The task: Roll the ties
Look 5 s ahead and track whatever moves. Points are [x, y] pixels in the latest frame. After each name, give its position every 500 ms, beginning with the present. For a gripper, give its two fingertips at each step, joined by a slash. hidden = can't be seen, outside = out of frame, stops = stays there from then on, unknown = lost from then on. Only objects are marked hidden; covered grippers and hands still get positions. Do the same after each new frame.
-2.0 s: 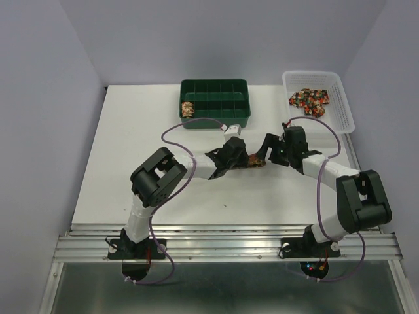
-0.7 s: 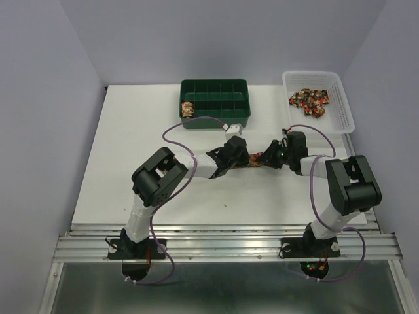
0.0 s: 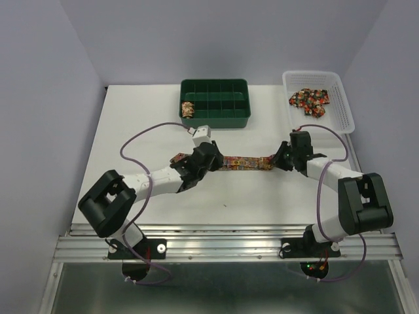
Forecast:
robot's left gripper: [218, 157]/[222, 156] [194, 159]/[198, 158] [199, 162]/[200, 161] [197, 166]/[198, 165] [197, 166]/[197, 166] [197, 167]/[197, 167] stops
robot's right gripper: [269, 163]/[272, 164] [277, 161]/[279, 162] [275, 156]/[278, 157] [276, 156]/[278, 156] [278, 156]/[280, 156] [272, 156]/[274, 156] [263, 159]/[265, 159] [253, 161]/[256, 161] [249, 161]/[252, 160] [251, 161]/[252, 161] [259, 164]/[261, 164]

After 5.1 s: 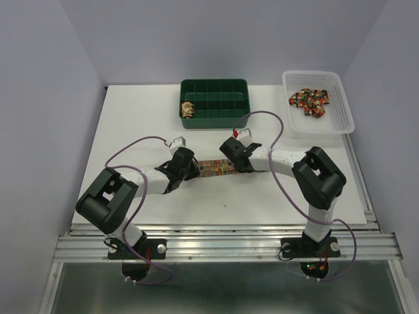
colorful patterned tie: [219, 167] [219, 167] [219, 167] [220, 168] [221, 169] [222, 169] [223, 168] [225, 167] stops
robot's left gripper: [197, 170]/[197, 169] [197, 170]/[197, 169] [199, 169]/[200, 168] [215, 159]/[217, 159] [235, 159]/[237, 159] [241, 159]/[243, 159] [251, 161]/[254, 161] stops
robot's right gripper: [259, 164]/[261, 164] [252, 168]/[260, 165] [247, 167]/[259, 164] [248, 164]/[262, 164] [242, 157]/[260, 164] [248, 152]/[262, 166] [250, 149]/[262, 164] [249, 148]/[261, 162] [261, 148]/[279, 156] [260, 156]/[276, 154] [264, 156]/[276, 156]

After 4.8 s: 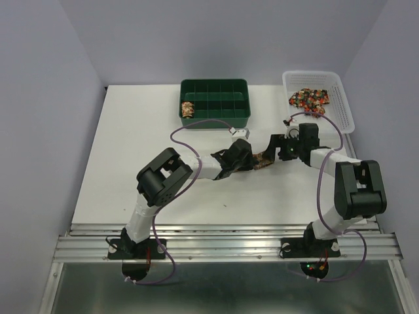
colorful patterned tie: [228, 166] [228, 166] [229, 166] [231, 165] [232, 165] [231, 166] [229, 167] [227, 169] [222, 171] [216, 174] [212, 176]
robot's left gripper: [252, 163]/[255, 163] [252, 163]/[255, 163] [252, 163]/[254, 163] [245, 162]/[248, 162] [207, 162]/[210, 161] [207, 165]/[208, 165] [203, 169]/[204, 169] [201, 171]/[203, 171] [198, 175]/[199, 174] [195, 177]/[196, 177] [192, 179]/[193, 179]
robot's right gripper: [262, 155]/[276, 154] [265, 156]/[273, 156] [265, 155]/[267, 155] [268, 151]/[270, 151] [269, 155]/[271, 155] [267, 156]/[269, 156] [261, 156]/[264, 156] [258, 156]/[261, 155] [249, 158]/[252, 156] [238, 161]/[241, 160] [228, 166]/[231, 164]

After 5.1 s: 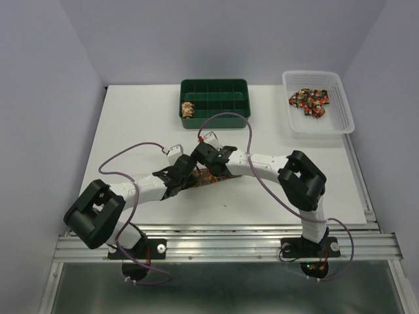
robot's left gripper: [192, 179]/[193, 179] [191, 180]/[192, 179] [191, 179]/[193, 178] [193, 177]/[194, 176] [201, 178]/[203, 176] [214, 170]/[216, 168] [217, 172]/[219, 170] stops
robot's right gripper: [228, 166]/[230, 164] [223, 168]/[226, 166] [211, 172]/[221, 168] [210, 168]/[223, 167] [209, 161]/[226, 167] [210, 158]/[225, 168] [212, 158]/[225, 169] [214, 158]/[228, 168] [230, 150]/[247, 159] [234, 162]/[251, 166] [234, 166]/[249, 169]

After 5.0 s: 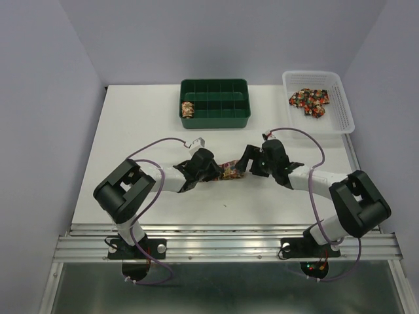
colorful patterned tie: [216, 171] [217, 171] [217, 172] [218, 172] [223, 170] [230, 168] [232, 167] [231, 166] [228, 168] stops
robot's left gripper: [219, 172]/[222, 171] [219, 172]/[222, 171] [218, 172]/[221, 171] [202, 165]/[204, 164] [190, 170]/[193, 169] [193, 173]/[195, 172] [198, 172]/[200, 172] [202, 172]/[203, 172] [202, 172]/[203, 172] [202, 168]/[203, 168] [209, 171]/[209, 171]
robot's right gripper: [234, 166]/[249, 169] [235, 169]/[242, 170] [237, 170]/[239, 171] [240, 169]/[243, 169] [246, 163]/[249, 163] [253, 159]/[256, 159] [254, 157]/[257, 157] [248, 155]/[251, 155] [243, 156]/[246, 155] stops

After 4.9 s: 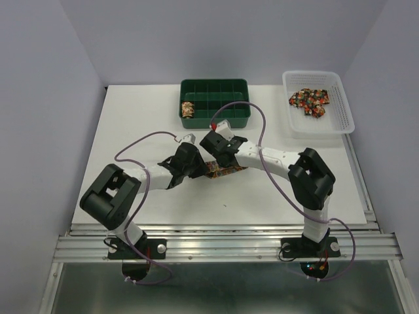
robot's left gripper: [208, 169]/[209, 169] [210, 170]/[210, 169] [209, 169]/[210, 169] [207, 164]/[208, 163] [202, 166]/[202, 166] [199, 167]/[200, 167] [199, 167]/[200, 167] [199, 167]/[199, 167] [201, 166]/[202, 166] [213, 165]/[215, 164] [224, 164]/[226, 164]
robot's right gripper: [240, 155]/[242, 154] [248, 152]/[250, 151] [249, 152]/[252, 150] [250, 153]/[252, 151] [241, 157]/[243, 155] [231, 164]/[233, 162] [224, 167]/[229, 164] [214, 169]/[231, 163] [213, 160]/[233, 162] [215, 153]/[231, 162] [217, 150]/[231, 162]

